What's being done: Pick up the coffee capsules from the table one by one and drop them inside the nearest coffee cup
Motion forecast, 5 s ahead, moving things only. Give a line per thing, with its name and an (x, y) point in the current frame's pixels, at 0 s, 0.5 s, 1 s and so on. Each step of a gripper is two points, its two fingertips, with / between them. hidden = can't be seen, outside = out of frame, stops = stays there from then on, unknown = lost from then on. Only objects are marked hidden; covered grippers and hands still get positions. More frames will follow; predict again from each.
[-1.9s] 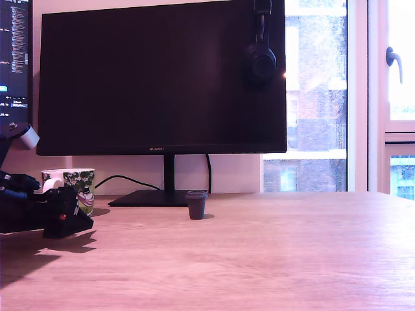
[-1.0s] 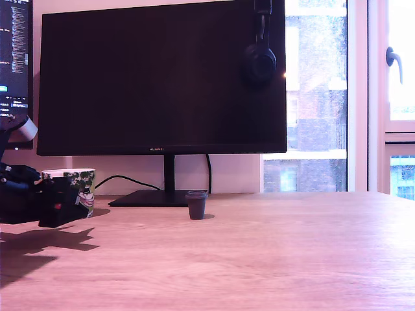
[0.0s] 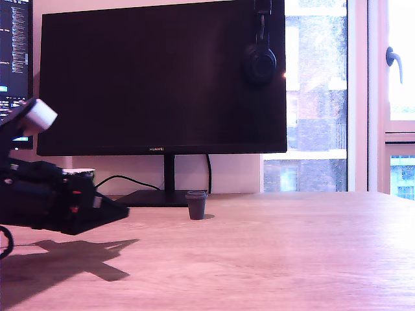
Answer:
black coffee capsule: (196, 205) (196, 205) (196, 205) (196, 205) (196, 205) (196, 205) (196, 205) (196, 205) (197, 205) (194, 199) (167, 186)
gripper: (124, 213)/(124, 213) (118, 213)/(128, 213) (118, 210)/(149, 209) (146, 205)/(179, 202) (167, 205)/(201, 203) (176, 205)/(210, 202) (184, 211)/(217, 207) (192, 211)/(218, 209) (199, 212)/(210, 211) (200, 209)/(211, 208) (167, 191)/(179, 190)

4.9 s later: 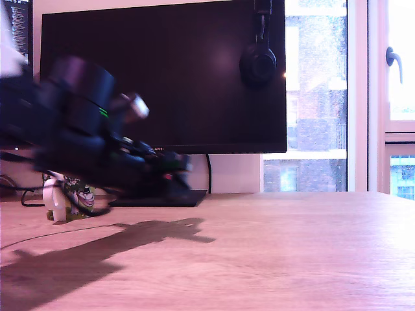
black coffee capsule: (177, 187) (129, 179) (82, 170) (34, 162) (49, 160) (65, 157) (67, 160) hidden hidden hidden hidden
pale grey coffee capsule: hidden hidden hidden hidden hidden hidden hidden hidden hidden (242, 280) (111, 243)
gripper: (177, 192)/(189, 191) (116, 179)/(129, 177) (48, 161)/(62, 159) (28, 168)/(42, 167) (44, 146)/(57, 144) (62, 157)/(74, 156) (62, 166)/(75, 165) (59, 166)/(74, 165) (63, 169)/(88, 164) (59, 118)/(61, 118) (17, 145)/(18, 145)

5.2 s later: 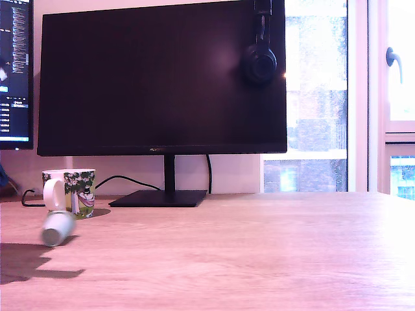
pale grey coffee capsule: (58, 228) (58, 228) (56, 228) (60, 228) (59, 228) (58, 228) (58, 228) (63, 228) (69, 228) (74, 219) (80, 176)
gripper: (3, 185)/(3, 185) (19, 137)/(19, 137) outside outside/(16, 155) outside/(20, 168) outside/(40, 179) outside/(52, 218) (38, 234)/(88, 224) (53, 233)/(91, 226) (67, 232)/(83, 229) (75, 203)/(90, 200)

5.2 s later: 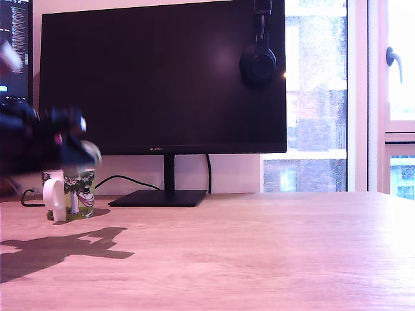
pale grey coffee capsule: (82, 159) (49, 121) (57, 130) (65, 138) (68, 147) (64, 155) hidden hidden hidden hidden hidden
gripper: (75, 165)/(89, 160) (42, 123)/(57, 121) (37, 121)/(52, 119) (62, 140)/(75, 137) (63, 152)/(76, 150) (60, 157)/(73, 155) (58, 154)/(84, 149) (62, 149)/(86, 143) (63, 102)/(64, 102) (22, 115)/(22, 115) outside

